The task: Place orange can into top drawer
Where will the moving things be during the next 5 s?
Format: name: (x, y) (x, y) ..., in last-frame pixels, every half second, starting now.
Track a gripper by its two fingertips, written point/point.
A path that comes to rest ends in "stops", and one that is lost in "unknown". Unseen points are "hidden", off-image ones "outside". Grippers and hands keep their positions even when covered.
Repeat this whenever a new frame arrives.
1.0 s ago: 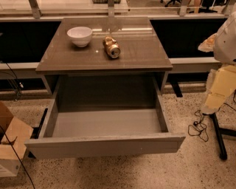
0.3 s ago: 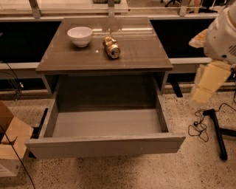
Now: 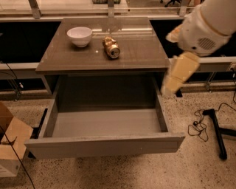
robot gripper: (166, 95)/(167, 38) (146, 86)/(148, 35) (136, 81)/(139, 34) (127, 75)/(134, 33) (119, 70)/(130, 32) (116, 65)/(129, 33) (115, 61)/(128, 35) (112, 60)/(124, 36) (105, 59)/(118, 38) (102, 58)/(111, 40) (104, 54)/(109, 43)

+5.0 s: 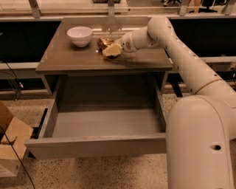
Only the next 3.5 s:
orange can: (108, 47) (107, 45) (108, 55) (110, 73) (113, 90) (110, 106) (107, 109) (108, 113)
robot gripper: (104, 54)/(109, 43) (106, 50)/(110, 41) (109, 61)/(112, 51) (112, 79)/(114, 67) (115, 97)/(117, 82) (112, 111)/(113, 99) (108, 114)/(110, 103) (106, 115)/(110, 103)

